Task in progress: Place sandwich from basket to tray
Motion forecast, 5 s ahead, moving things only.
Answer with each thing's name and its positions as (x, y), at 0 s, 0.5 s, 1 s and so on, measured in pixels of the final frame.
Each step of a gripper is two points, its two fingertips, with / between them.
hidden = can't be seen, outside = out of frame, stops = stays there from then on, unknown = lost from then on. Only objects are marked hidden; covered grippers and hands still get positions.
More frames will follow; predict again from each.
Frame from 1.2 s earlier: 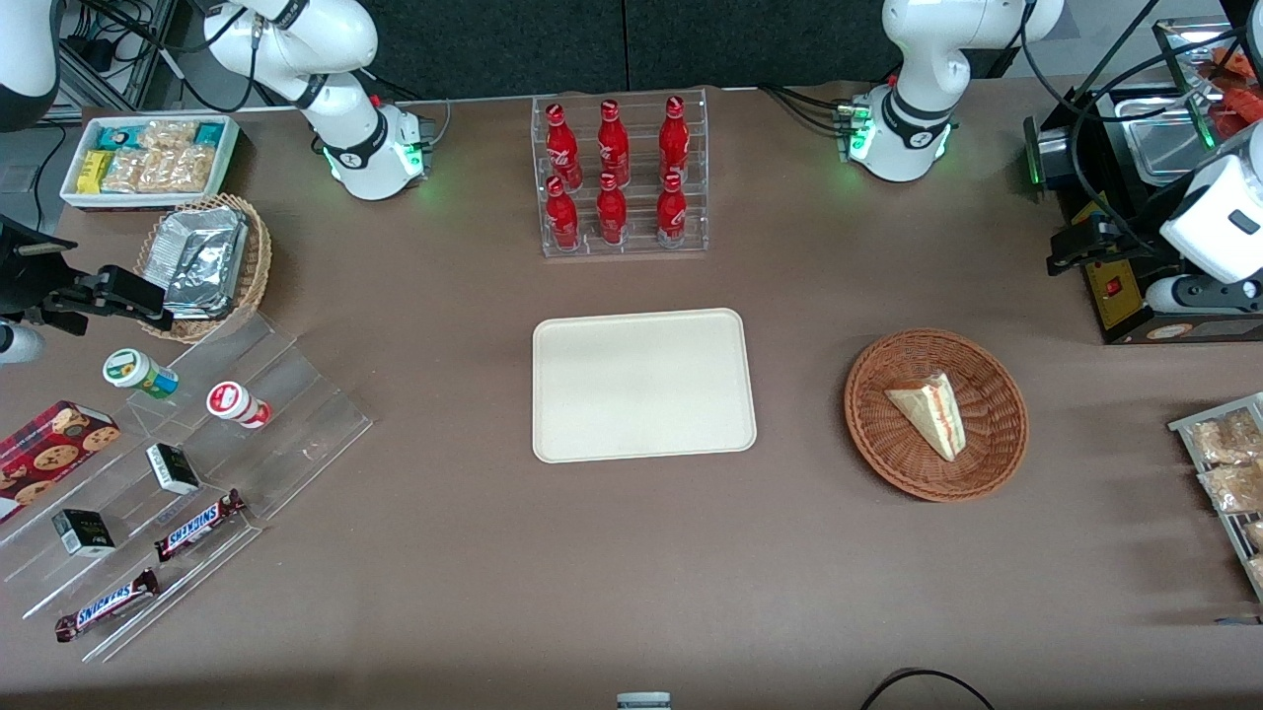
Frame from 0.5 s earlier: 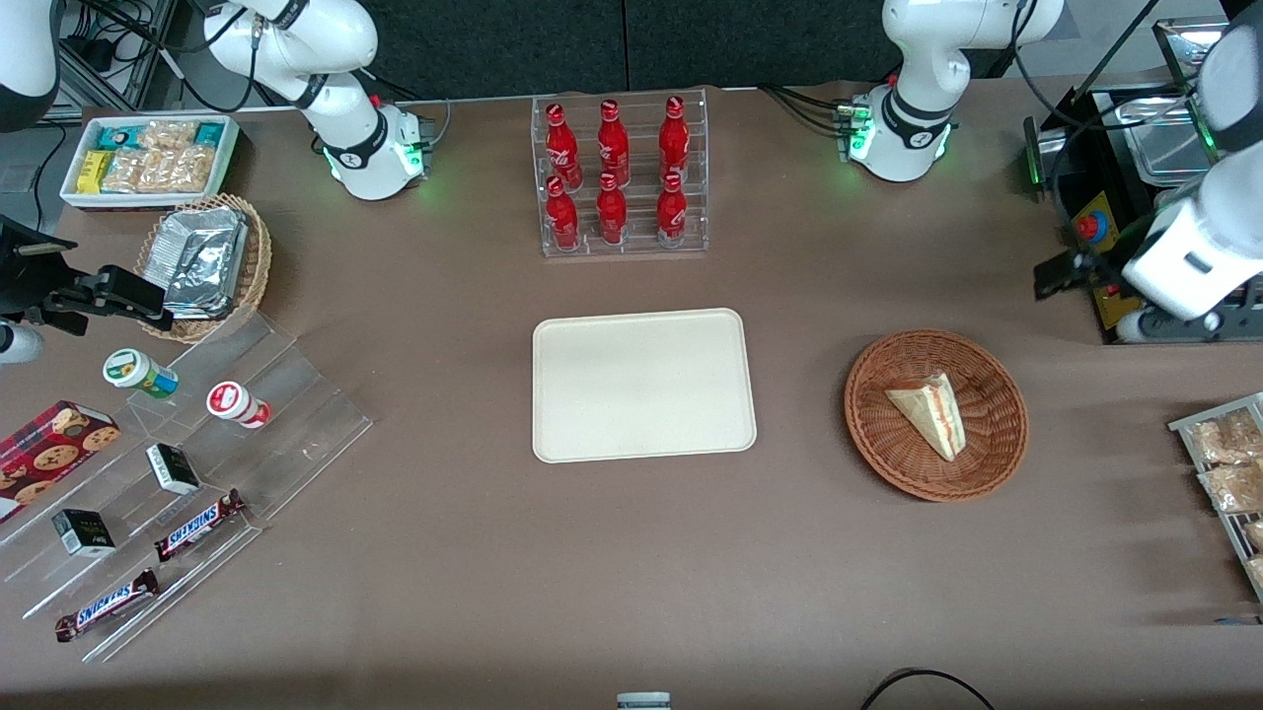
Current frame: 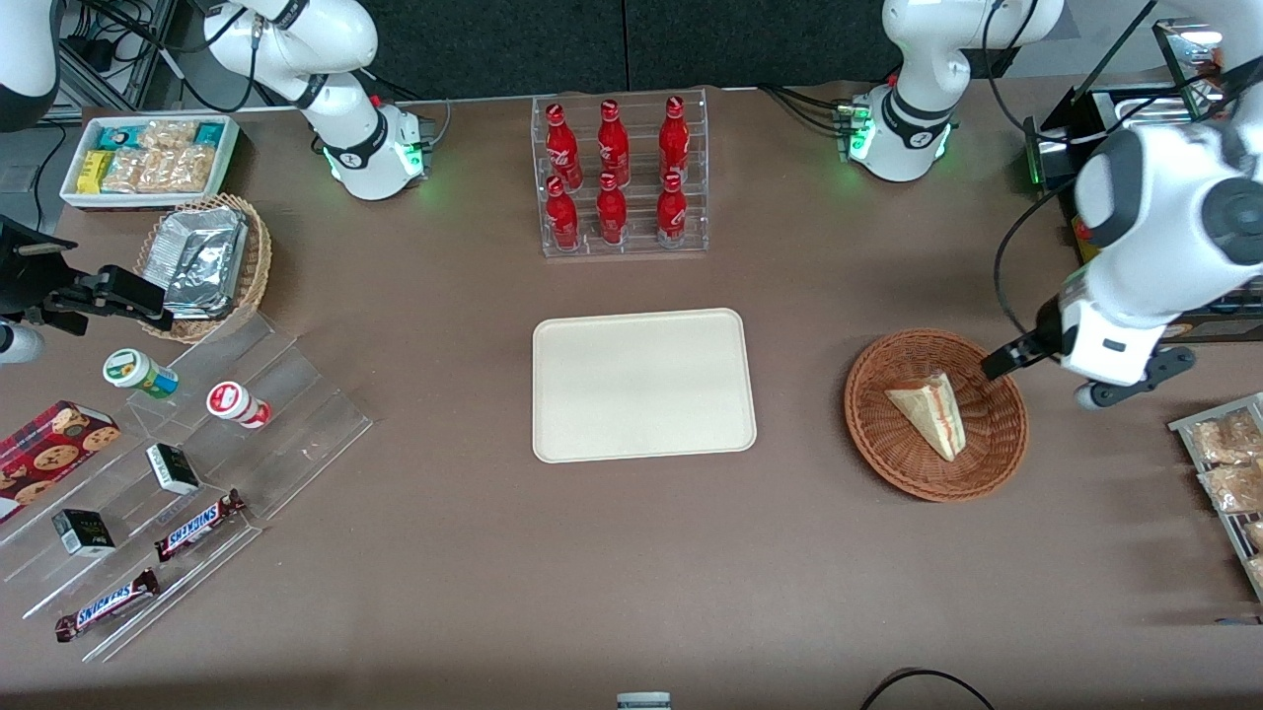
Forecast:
triangular sandwich: (931, 414) (931, 414) (931, 414) (927, 413) (904, 407) (882, 401) (803, 398) (688, 396) (645, 395) (638, 389) (635, 385)
gripper: (990, 372)/(1046, 347) (935, 401)/(977, 368) (918, 414)/(958, 384) (912, 413)/(949, 384) (925, 407)/(937, 398) (917, 382)/(925, 377) (784, 358)/(794, 356) (678, 370)/(686, 368) (635, 370)/(644, 370) (630, 366)/(639, 365) (618, 365)/(649, 363)

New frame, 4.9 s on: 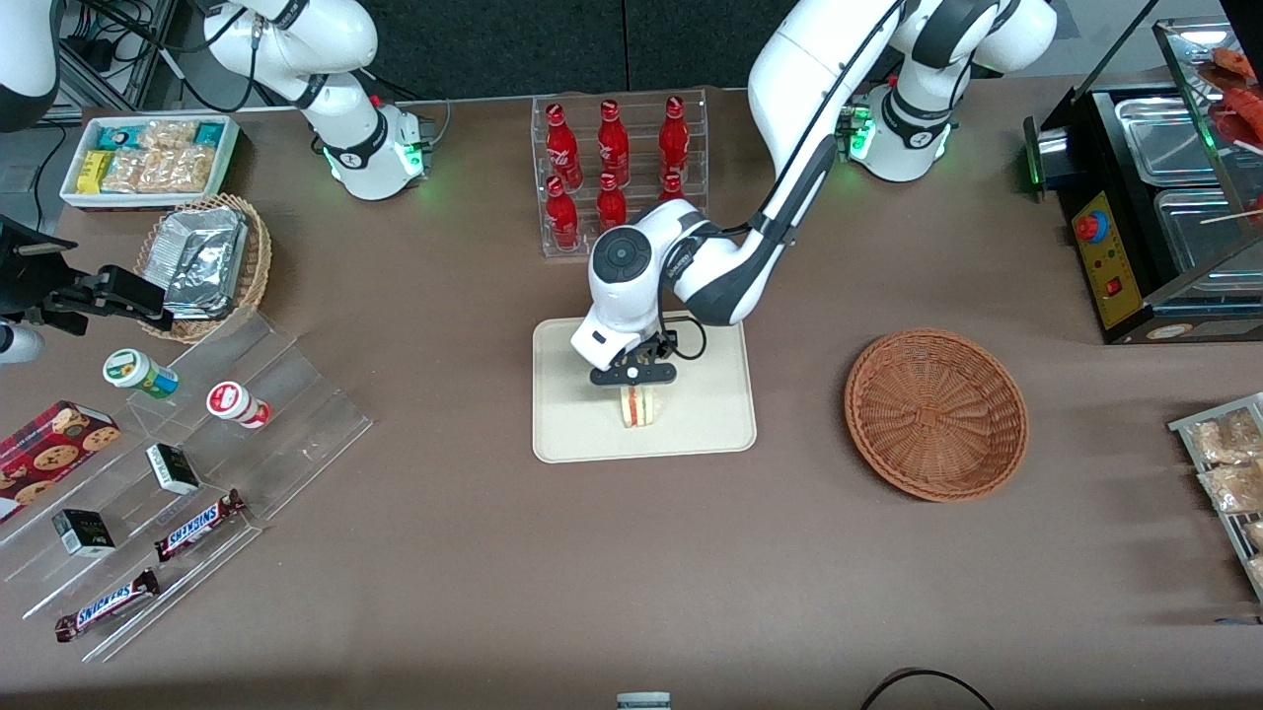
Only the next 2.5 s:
gripper: (621, 365)/(646, 363) (620, 358)/(675, 351) (722, 351)/(786, 331) (879, 330)/(952, 314) (1010, 312)/(1090, 307) (1039, 277)/(1120, 275)

